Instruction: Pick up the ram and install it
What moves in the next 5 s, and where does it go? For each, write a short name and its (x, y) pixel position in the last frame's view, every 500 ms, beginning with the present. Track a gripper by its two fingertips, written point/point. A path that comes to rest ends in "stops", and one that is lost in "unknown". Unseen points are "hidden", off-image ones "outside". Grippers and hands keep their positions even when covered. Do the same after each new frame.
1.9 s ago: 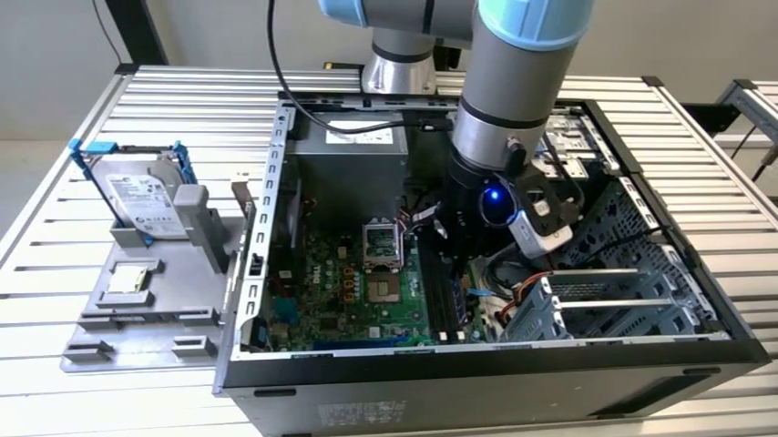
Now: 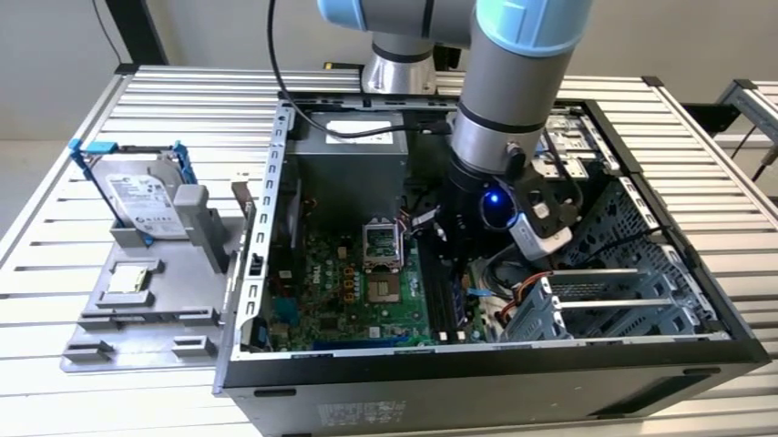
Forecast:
gripper: (454, 271)/(454, 271) (453, 273)/(453, 273) (453, 274)/(453, 274) (455, 267)/(454, 267) (468, 260)/(448, 260) (480, 252)/(441, 253) (474, 259)/(443, 260) (464, 259)/(453, 259) (459, 259)/(459, 259) stops

